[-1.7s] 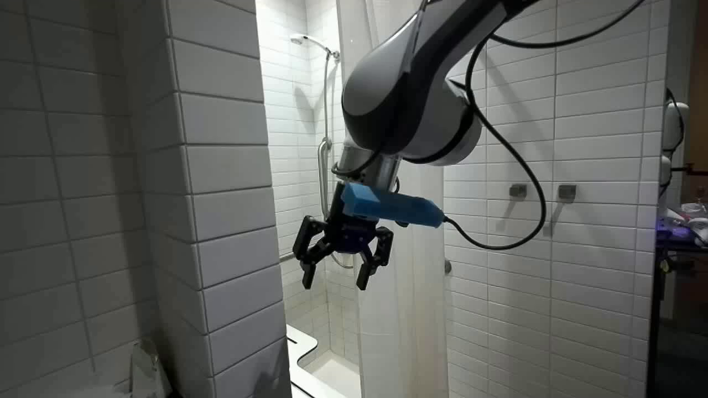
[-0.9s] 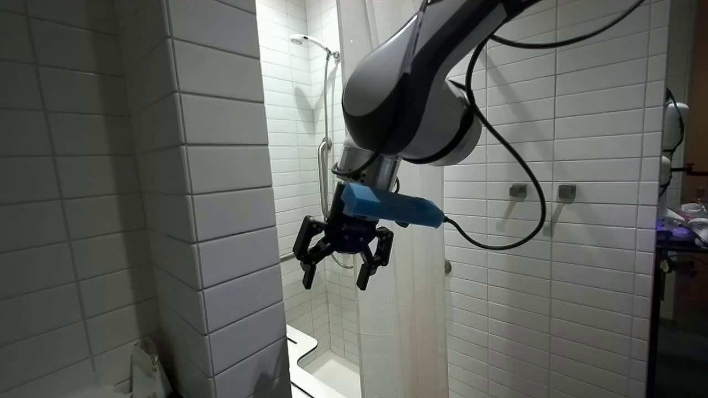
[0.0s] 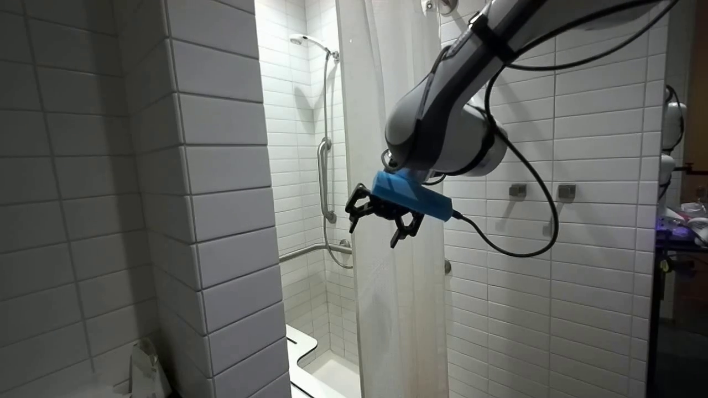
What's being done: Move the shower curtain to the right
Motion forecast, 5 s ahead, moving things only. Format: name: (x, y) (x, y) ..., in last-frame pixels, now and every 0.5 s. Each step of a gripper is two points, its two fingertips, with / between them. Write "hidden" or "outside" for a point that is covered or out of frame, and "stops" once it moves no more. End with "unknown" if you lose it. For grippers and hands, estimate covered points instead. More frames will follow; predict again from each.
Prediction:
gripper: (389, 247)/(352, 233) (402, 226)/(368, 217) (399, 215)/(378, 210) (399, 217)/(373, 212) (383, 208)/(348, 201) (378, 199)/(343, 192) (389, 188)/(356, 181) (388, 185)/(356, 178) (388, 185)/(355, 178) (386, 183)/(353, 177) (373, 160)/(341, 156)

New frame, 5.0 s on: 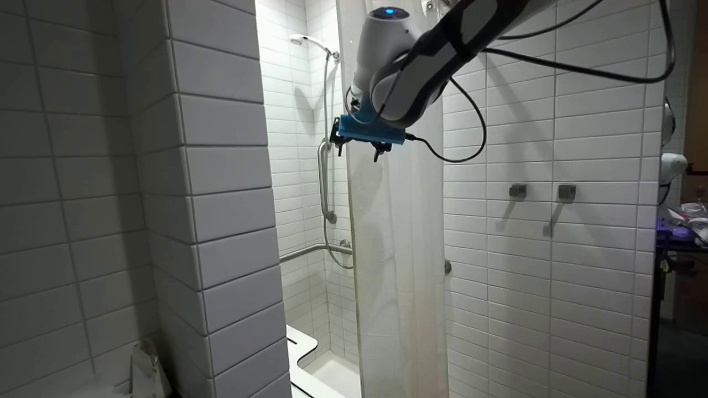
white shower curtain: (396, 197) (394, 197) (393, 197) (392, 197) (397, 197) (403, 198) (409, 200) (417, 200) (426, 199) (433, 195) (433, 204)
gripper: (373, 160)/(341, 156) (368, 149)/(338, 147) (350, 151)/(336, 150) (341, 145)/(340, 145) (355, 139)/(354, 139) (376, 133)/(375, 133) (393, 129)/(392, 129) (414, 127)/(413, 126) (425, 131)/(425, 131) (437, 134)/(437, 133) (447, 134)/(446, 134)

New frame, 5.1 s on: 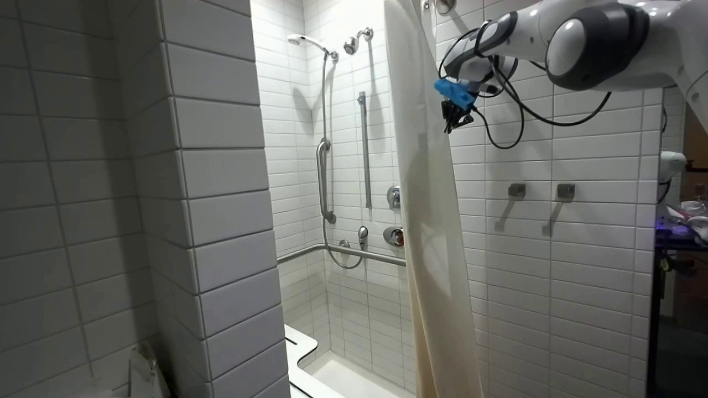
white shower curtain: (433, 206) (430, 210) (425, 207) (415, 203) stops
gripper: (447, 134)/(447, 134) (451, 136)/(445, 132) (447, 134)/(433, 122) (423, 117)/(401, 105) (396, 119)/(369, 108) (391, 143)/(360, 137) (394, 149)/(362, 143) (394, 149)/(362, 143) (395, 149)/(363, 143) (392, 166)/(361, 162) (391, 179)/(362, 177)

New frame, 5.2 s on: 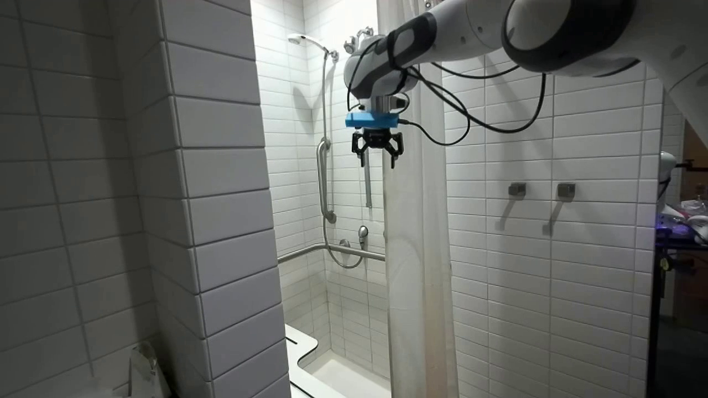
gripper: (392, 169)/(365, 167) (400, 120)/(374, 120) (410, 108)/(384, 112) (413, 87)/(399, 89) (409, 74)/(408, 74) (413, 75)/(413, 75) (413, 77)/(413, 77) (410, 74)/(409, 74) (410, 75)/(403, 72) (385, 94)/(365, 85) (384, 98)/(359, 88)

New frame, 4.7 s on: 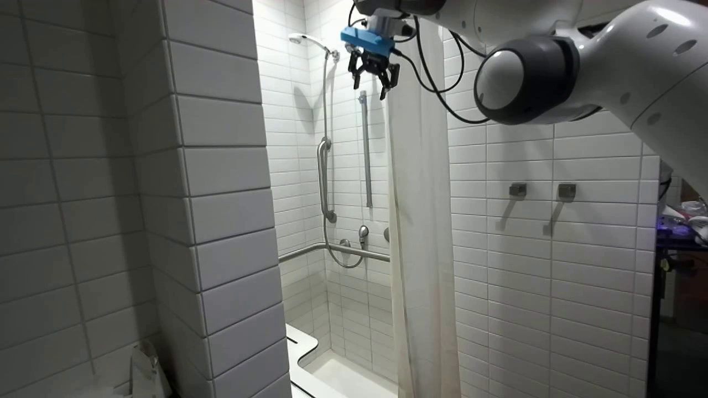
white shower curtain: (421, 198) (415, 198) (412, 198) (412, 198) (413, 198) (414, 199) (416, 198) (418, 196) (421, 195) (428, 195) (437, 197)
gripper: (382, 100)/(358, 90) (383, 98)/(359, 88) (383, 98)/(359, 88) (383, 98)/(359, 88) (384, 99)/(360, 89) (391, 99)/(370, 87) (400, 103)/(384, 92) (406, 105)/(401, 101) (417, 103)/(417, 103) (431, 101)/(430, 101) (436, 101)/(436, 100)

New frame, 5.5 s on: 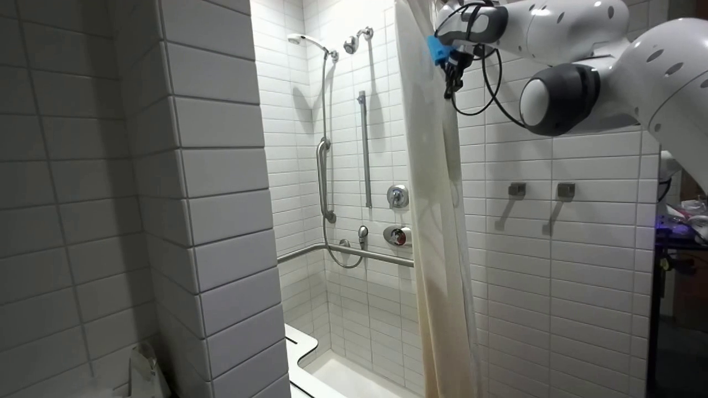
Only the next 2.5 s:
gripper: (447, 99)/(447, 99) (453, 98)/(452, 98) (458, 98)/(458, 98) (462, 97)/(462, 96) (463, 112)/(464, 107) (449, 102)/(445, 91)

